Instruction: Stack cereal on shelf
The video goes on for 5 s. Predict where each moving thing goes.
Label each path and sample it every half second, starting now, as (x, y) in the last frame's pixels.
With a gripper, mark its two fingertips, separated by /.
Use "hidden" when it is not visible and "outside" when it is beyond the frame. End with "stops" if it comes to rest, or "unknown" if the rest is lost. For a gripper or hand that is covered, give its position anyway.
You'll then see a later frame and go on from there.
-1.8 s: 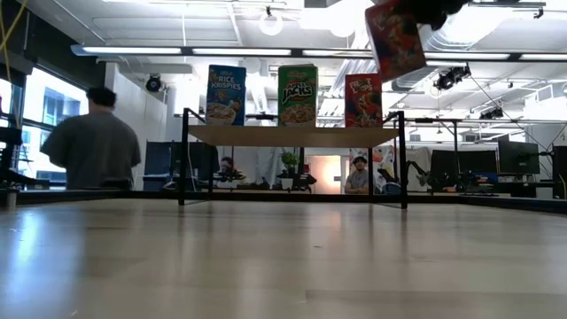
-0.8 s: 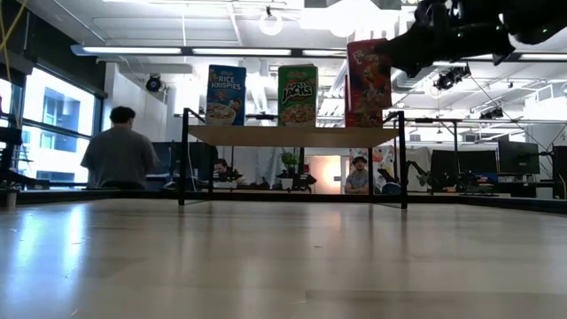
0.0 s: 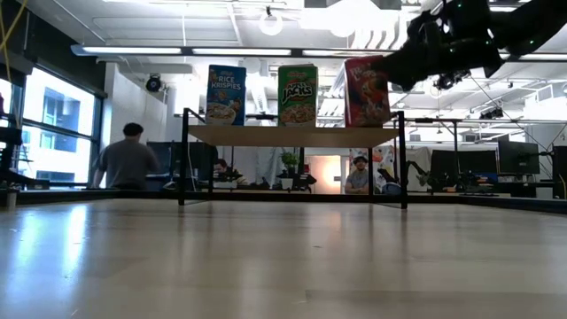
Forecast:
robot's right gripper: (370, 66)/(369, 73) (370, 64)/(368, 70) (371, 68)/(369, 73) (371, 71)/(369, 77) (372, 74)/(371, 79) (373, 72)/(371, 79) (372, 68)/(370, 76) (378, 47)/(377, 54) (395, 28)/(393, 41) (399, 44)/(398, 61) (385, 67)/(386, 82)

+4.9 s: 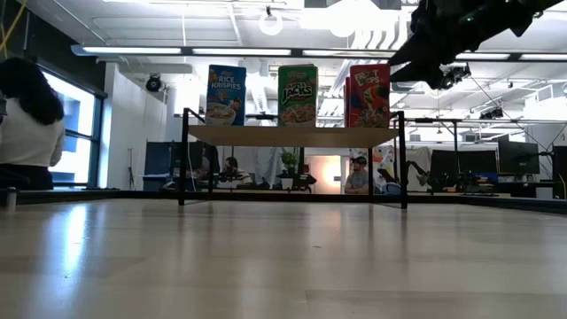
robot's left gripper: outside outside outside outside outside outside (135, 33)/(126, 17) (151, 64)/(143, 51) (156, 88)/(153, 75) stops
robot's right gripper: (388, 63)/(388, 78) (380, 84)/(383, 96) (377, 79)/(380, 91) (370, 45)/(372, 60) outside/(361, 17) outside outside outside outside outside (439, 23)/(430, 44)

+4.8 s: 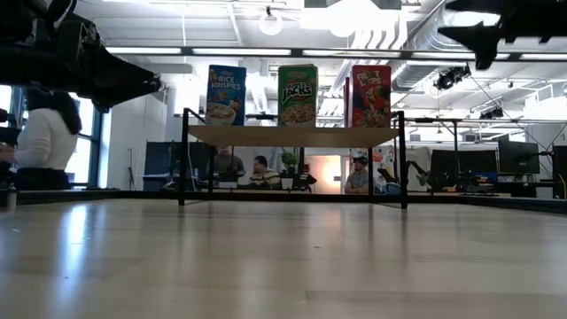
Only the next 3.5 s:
robot's right gripper: (443, 5)/(436, 27) (435, 42)/(425, 64) (437, 64)/(427, 85) (438, 89)/(429, 107) stops

